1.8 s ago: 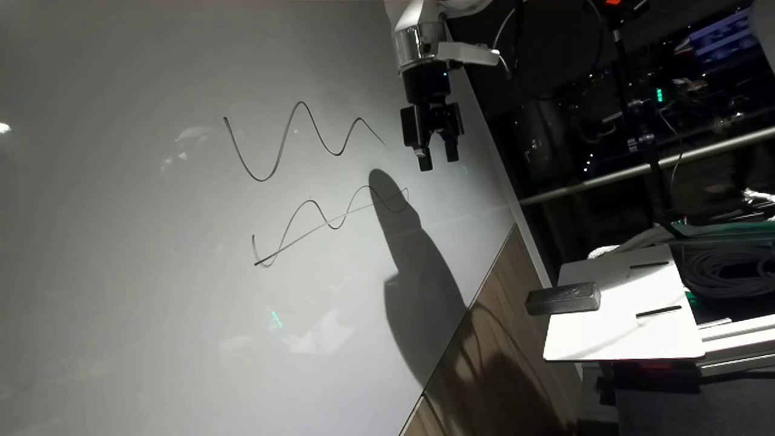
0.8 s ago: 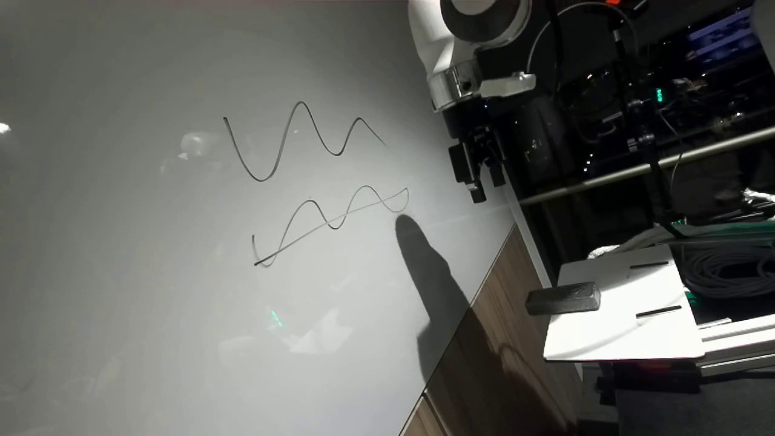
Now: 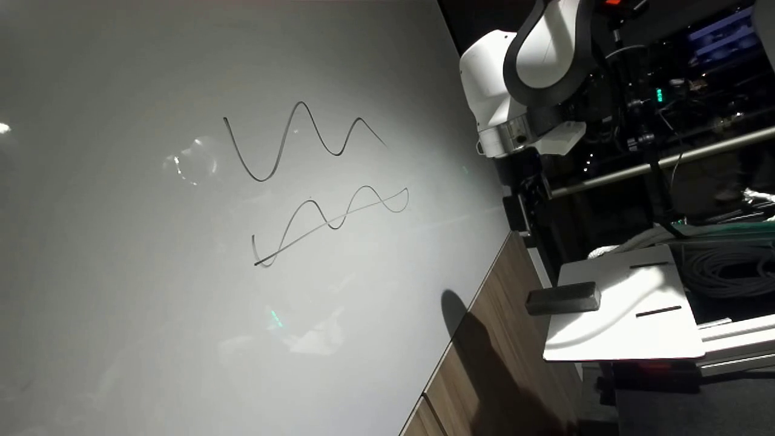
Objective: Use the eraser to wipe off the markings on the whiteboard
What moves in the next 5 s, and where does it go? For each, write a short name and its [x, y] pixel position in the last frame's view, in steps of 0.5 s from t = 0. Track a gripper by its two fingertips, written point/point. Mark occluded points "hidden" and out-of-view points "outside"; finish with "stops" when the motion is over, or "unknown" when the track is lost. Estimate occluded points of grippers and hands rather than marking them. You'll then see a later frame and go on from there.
black whiteboard eraser: [563, 298] [563, 298] [563, 298] [563, 298] [563, 298] [563, 298] [563, 298] [559, 297] [533, 285] [469, 252] [371, 199]
gripper: [546, 225]/[533, 245] [558, 246]/[548, 270] [567, 259]/[559, 284] [576, 272]/[569, 300] [578, 273]/[571, 302] [580, 273]/[573, 302] [584, 280]/[579, 304] [583, 287]/[581, 305] [554, 276]/[552, 293] [493, 243]/[489, 259] [404, 213]/[394, 228]

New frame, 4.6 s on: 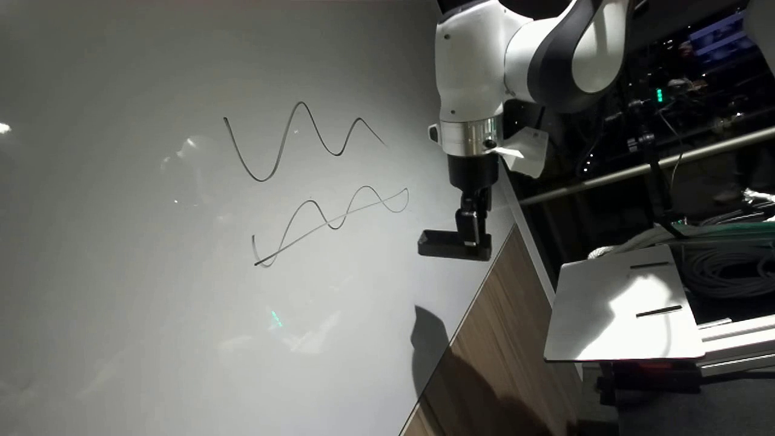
black whiteboard eraser: [455, 245] [349, 187] [243, 130] [234, 128] [224, 126] [246, 153] [291, 163] [322, 133] [352, 97] [354, 93] [329, 108]
gripper: [477, 237]/[472, 253] [384, 204]/[372, 219] [281, 136]/[262, 147] [250, 125]/[229, 137] [255, 139]/[235, 152] [277, 168]/[259, 183] [315, 176]/[301, 190] [344, 145]/[331, 157] [370, 108]/[357, 119] [373, 104]/[360, 114] [352, 119]/[339, 132]

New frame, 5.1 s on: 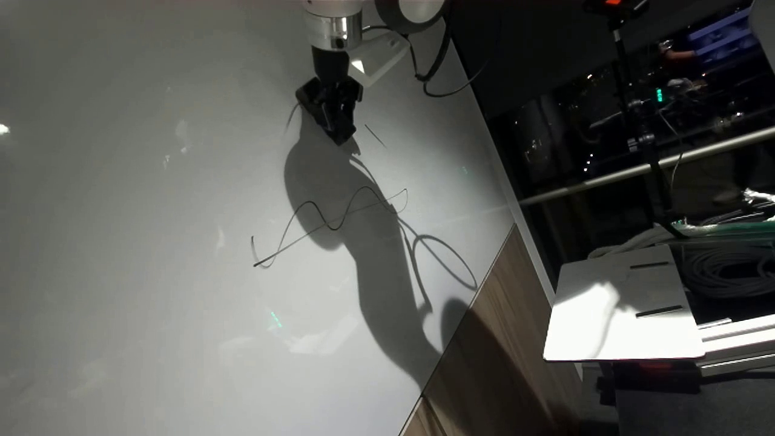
black whiteboard eraser: [326, 110] [285, 137] [287, 145] [329, 141] [378, 127] [401, 130] [410, 160] [411, 179] [391, 190] [353, 208] [315, 225]
gripper: [346, 123]/[333, 136] [308, 152]/[294, 167] [313, 157]/[299, 173] [349, 153]/[335, 166] [394, 138]/[382, 148] [422, 134]/[410, 143] [421, 173]/[411, 182] [423, 190]/[414, 199] [418, 194]/[408, 204] [385, 217]/[375, 228] [342, 234]/[329, 250]

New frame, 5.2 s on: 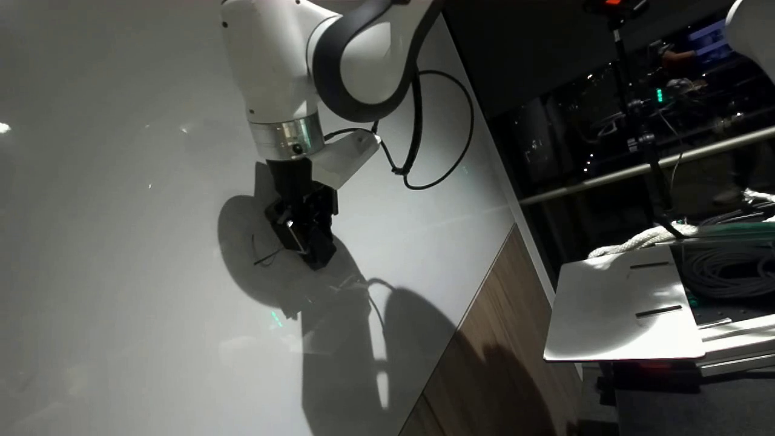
black whiteboard eraser: [300, 233] [253, 260] [242, 266] [280, 233] [338, 184] [413, 164] [484, 163] [534, 191] [561, 219] [567, 242] [566, 264]
gripper: [325, 241]/[311, 259] [280, 270]/[260, 294] [270, 279]/[250, 304] [309, 242]/[292, 262] [359, 189]/[346, 204] [433, 172]/[423, 184] [506, 164]/[500, 176] [558, 189]/[555, 201] [589, 218]/[588, 230] [592, 240]/[591, 252] [589, 263]/[589, 276]

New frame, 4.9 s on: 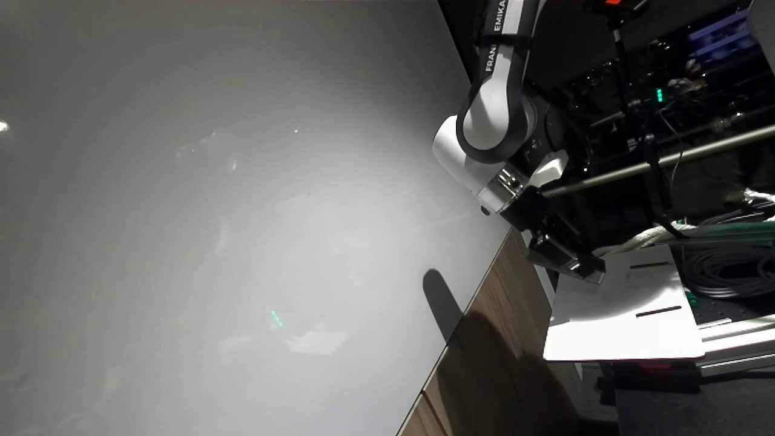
black whiteboard eraser: [567, 263] [565, 274] [568, 281] [565, 289] [562, 296] stops
gripper: [590, 260]/[590, 273] [588, 272]/[589, 286] [591, 277]/[592, 292] [589, 276]/[591, 295] [586, 271]/[587, 296] [563, 273]/[567, 298] [546, 273]/[550, 300] [547, 277]/[549, 305] [554, 273]/[556, 303] [561, 272]/[563, 303] [563, 271]/[565, 301]

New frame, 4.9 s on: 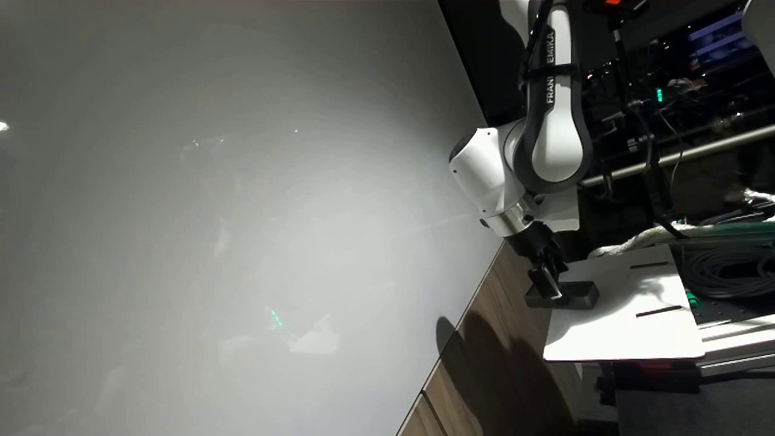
gripper: [563, 272]/[565, 302] [565, 268]/[565, 298] [569, 268]/[569, 298] [573, 272]/[576, 303] [563, 262]/[563, 292] [540, 244]/[535, 269] [531, 232]/[525, 254] stops

